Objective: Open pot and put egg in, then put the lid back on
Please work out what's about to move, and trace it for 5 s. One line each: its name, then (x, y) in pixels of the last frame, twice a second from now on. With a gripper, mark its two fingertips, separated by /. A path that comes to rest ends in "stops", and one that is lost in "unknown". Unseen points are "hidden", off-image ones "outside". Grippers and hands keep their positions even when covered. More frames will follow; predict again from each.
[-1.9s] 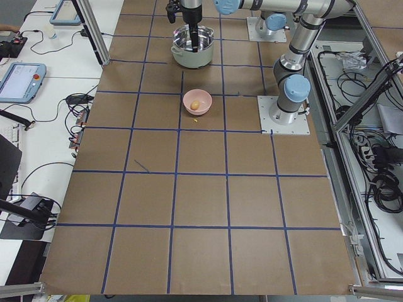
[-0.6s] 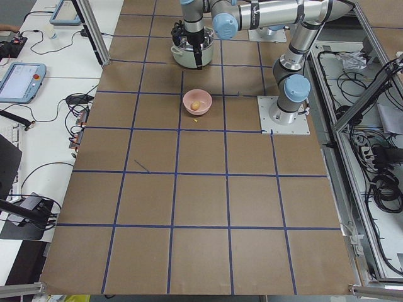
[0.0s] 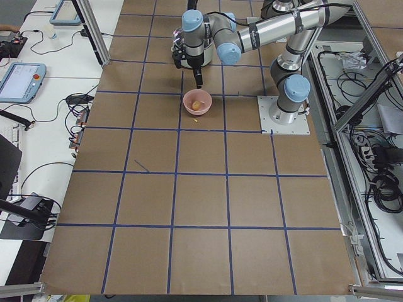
glass pot lid: (193, 36) (193, 36) (193, 36) (193, 35) (192, 31) (188, 19) (184, 6) (185, 3) (185, 2) stops
robot's left gripper: (200, 88)/(196, 76) (202, 97)/(196, 86) (200, 102)/(192, 91) (200, 102)/(191, 91) (200, 102)/(190, 92) (200, 107)/(189, 97) (201, 108)/(191, 99) (201, 109)/(191, 99) (202, 109)/(192, 100) (202, 110)/(193, 101) (200, 109)/(195, 105)
robot's right gripper: (190, 19)/(193, 12) (191, 28)/(194, 21) (191, 35)/(194, 28) (192, 36)/(193, 31) (190, 31)/(191, 27) (184, 18)/(186, 14) (183, 2)/outside outside stops

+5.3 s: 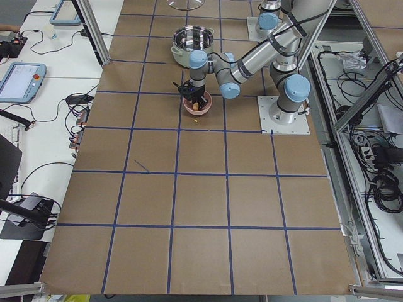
brown egg: (196, 106) (194, 103) (190, 83) (185, 61) (182, 44) (188, 40) (192, 38) hidden hidden hidden hidden
glass pot lid: (186, 0) (186, 0) (186, 0) (186, 0) (186, 0) (186, 0) (186, 0) (186, 0) (186, 0) (186, 5) (187, 15)
robot's left gripper: (200, 109)/(195, 105) (198, 108)/(193, 103) (197, 97)/(192, 92) (189, 66)/(185, 61) (185, 47)/(184, 41) (187, 42)/(187, 36) (189, 43)/(190, 38) (186, 40)/(187, 33) (187, 42)/(187, 31) (196, 43)/(194, 31) (192, 44)/(190, 31)
robot's right gripper: outside outside outside outside outside outside outside outside outside outside (187, 11)/(187, 7)

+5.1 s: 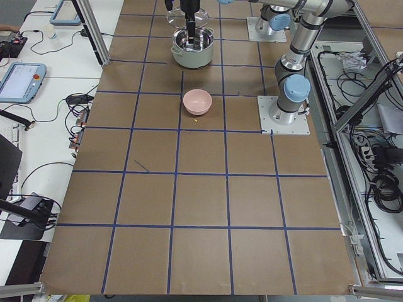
glass pot lid: (188, 18) (189, 23) (191, 28) (192, 31) (193, 32) (194, 34) (194, 33) (194, 33) (193, 34) stops
robot's right gripper: (187, 14)/(187, 10) (188, 26)/(188, 22) (189, 28)/(190, 24) (191, 30)/(193, 25) (192, 30)/(193, 26) (194, 32)/(195, 28) (194, 32)/(194, 27) (193, 32)/(194, 27) (193, 32)/(194, 26) (184, 21)/(186, 15) (183, 6)/outside

